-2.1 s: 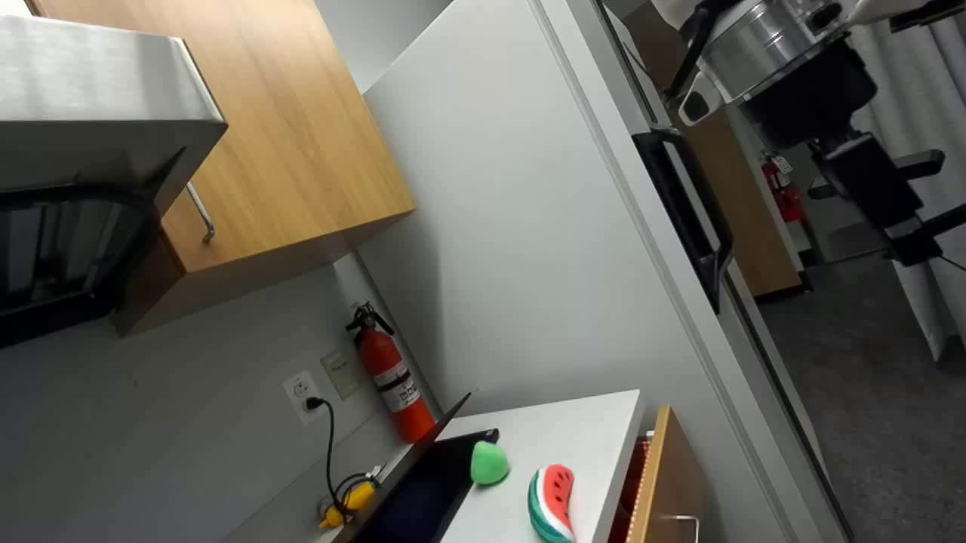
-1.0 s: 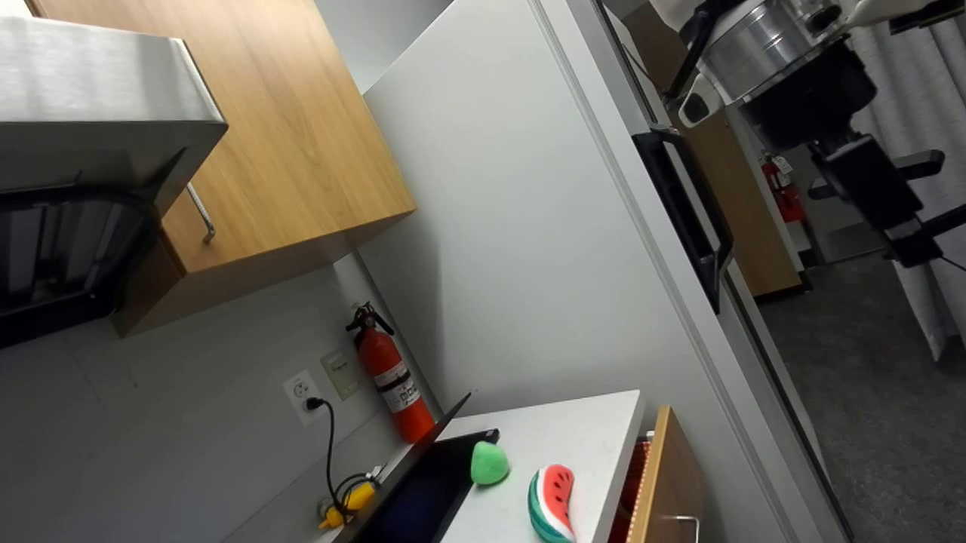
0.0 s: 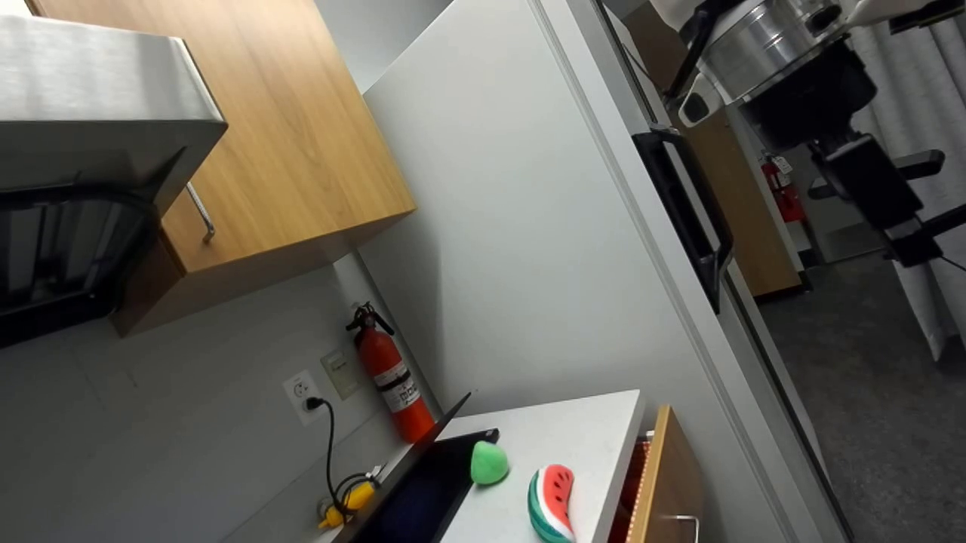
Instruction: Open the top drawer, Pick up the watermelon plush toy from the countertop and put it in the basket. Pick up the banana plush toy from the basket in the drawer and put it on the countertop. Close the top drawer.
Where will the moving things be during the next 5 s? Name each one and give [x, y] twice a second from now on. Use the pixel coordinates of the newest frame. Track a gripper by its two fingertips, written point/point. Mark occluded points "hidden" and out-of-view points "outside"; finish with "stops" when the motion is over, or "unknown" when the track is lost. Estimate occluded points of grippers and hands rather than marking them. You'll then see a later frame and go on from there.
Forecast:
gripper: [883, 221]/[916, 254] [884, 225]/[918, 260] [859, 254]/[901, 296] [796, 296]/[824, 342] [756, 336]/[773, 386] [742, 385]/[753, 430] [729, 436]/[731, 449] [695, 452]/[695, 453] [689, 474]/[689, 475] [664, 477]/[664, 478] [643, 476]/[642, 477]

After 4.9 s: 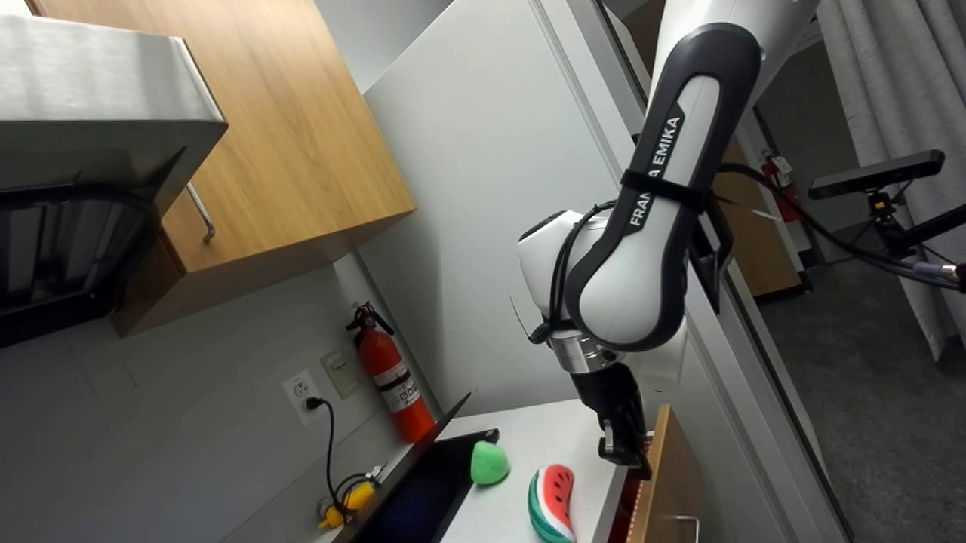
wooden-front drawer: [649, 486] [649, 486] [649, 486] [652, 486] [663, 486] [677, 486] [692, 486] [706, 486] stops
yellow banana plush: hidden hidden hidden hidden hidden [639, 505] [663, 505] [685, 503] stops
red checkered basket: [601, 502] [601, 502] [601, 502] [604, 502] [619, 502] [639, 502] [663, 500] [685, 499] stops
small red strawberry plush: hidden hidden hidden hidden hidden hidden [703, 499] [729, 497] stops
large red apple plush: hidden hidden hidden hidden [629, 537] [652, 537] [683, 538] [711, 538] stops
gripper: [644, 475]/[644, 476] [640, 489]/[640, 490] [636, 493]/[636, 493] [634, 494]/[634, 494] [666, 508]/[666, 508] [686, 509]/[686, 510] [721, 500]/[721, 501] [774, 491]/[774, 492] [784, 475]/[784, 476] [725, 432]/[725, 433] [698, 442]/[698, 443]

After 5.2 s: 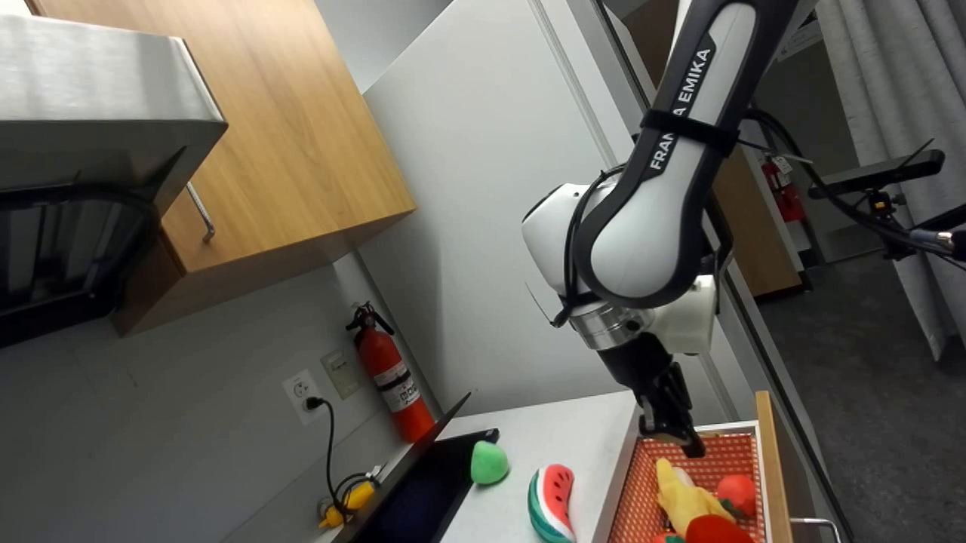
wooden-front drawer: [709, 486] [709, 486] [709, 486] [709, 486] [721, 486] [738, 486] [752, 486] stops
yellow banana plush: [690, 502] [690, 502] [690, 502] [690, 502] [706, 502] [732, 501] [752, 501] stops
red checkered basket: [690, 499] [690, 499] [690, 499] [690, 499] [711, 499] [743, 497] [767, 496] stops
small red strawberry plush: [735, 496] [735, 496] [735, 496] [735, 496] [757, 498] [789, 499] [810, 497] stops
large red apple plush: [717, 538] [717, 538] [717, 538] [717, 538] [739, 538] [772, 539] [795, 540] stops
gripper: [697, 452]/[697, 452] [717, 478]/[717, 478] [738, 495]/[738, 495] [754, 502]/[754, 503] [776, 503]/[776, 504] [828, 503]/[828, 504] [841, 500]/[841, 500] [783, 461]/[783, 469] [716, 419]/[708, 458] [641, 407]/[619, 457] [601, 417]/[568, 464]

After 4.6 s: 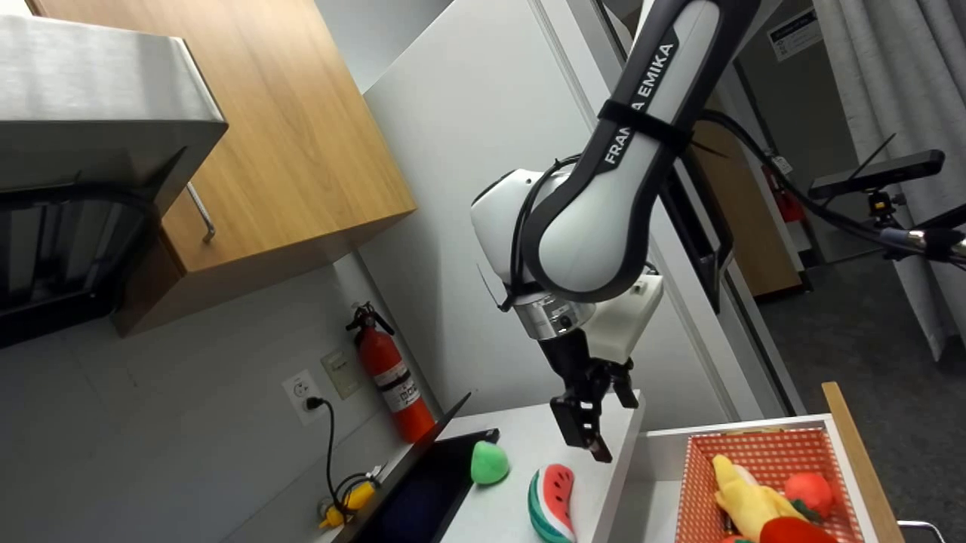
watermelon slice plush: [551, 504] [551, 504] [551, 504] [551, 504] [551, 504] [551, 505] [549, 502] [572, 496] [613, 487] [654, 478] [712, 477]
gripper: [630, 407]/[606, 456] [593, 421]/[558, 468] [560, 446]/[513, 492] [561, 465]/[512, 510] [558, 475]/[510, 518] [561, 483]/[527, 514] [549, 491]/[539, 501] [550, 489]/[544, 495] [581, 479]/[575, 485] [636, 471]/[631, 477] [699, 470]/[695, 477]

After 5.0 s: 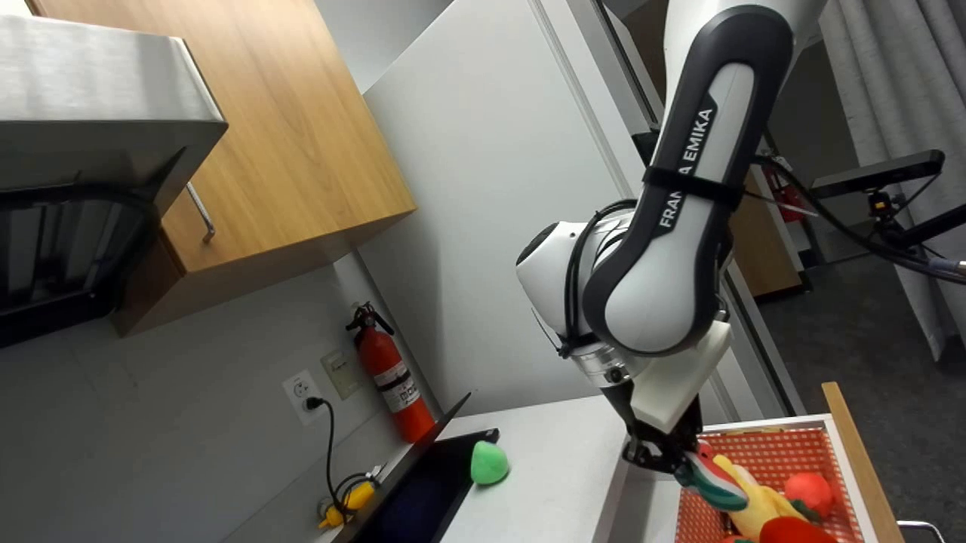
watermelon slice plush: [712, 477] [749, 490] [758, 513] [753, 517] [748, 520] stops
gripper: [699, 470]/[695, 477] [733, 478]/[729, 486] [742, 465]/[722, 500] [739, 442]/[704, 497] [736, 437]/[690, 482] [732, 450]/[676, 484] [734, 451]/[679, 480] [742, 463]/[685, 489] [762, 464]/[703, 488] [776, 464]/[715, 485] [782, 465]/[720, 484]

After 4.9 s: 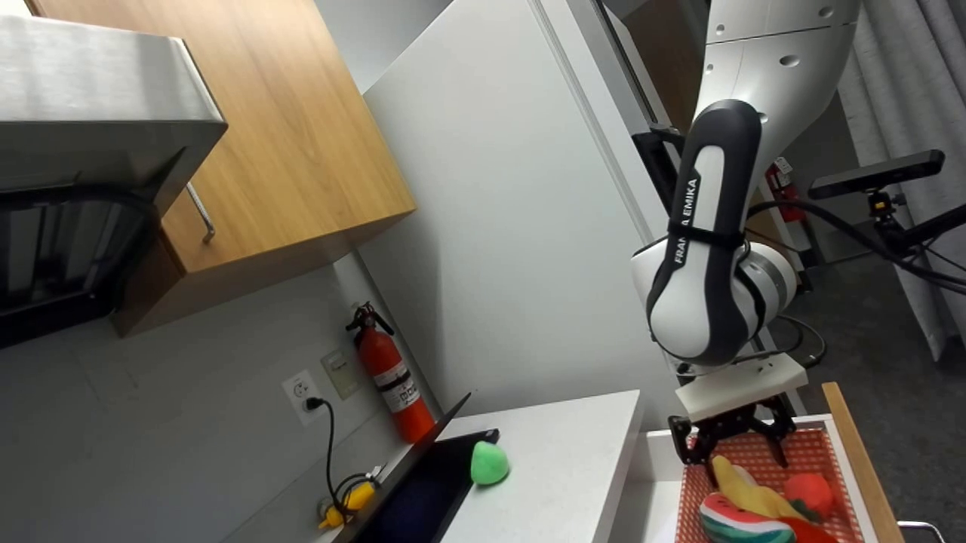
watermelon slice plush: [744, 523] [744, 523] [744, 523] [745, 523] [734, 525] [716, 528] stops
yellow banana plush: [752, 501] [752, 501] [754, 502] [757, 502] [755, 493] [733, 471] [682, 439] [630, 408] [588, 394] [561, 405] [562, 423]
gripper: [781, 464]/[719, 484] [778, 466]/[719, 484] [756, 474]/[726, 484] [740, 479]/[738, 479] [742, 475]/[740, 476] [723, 433]/[722, 433] [673, 390]/[671, 391] [614, 369]/[613, 370] [555, 367]/[554, 368] [533, 381]/[532, 382] [539, 374]/[522, 391]

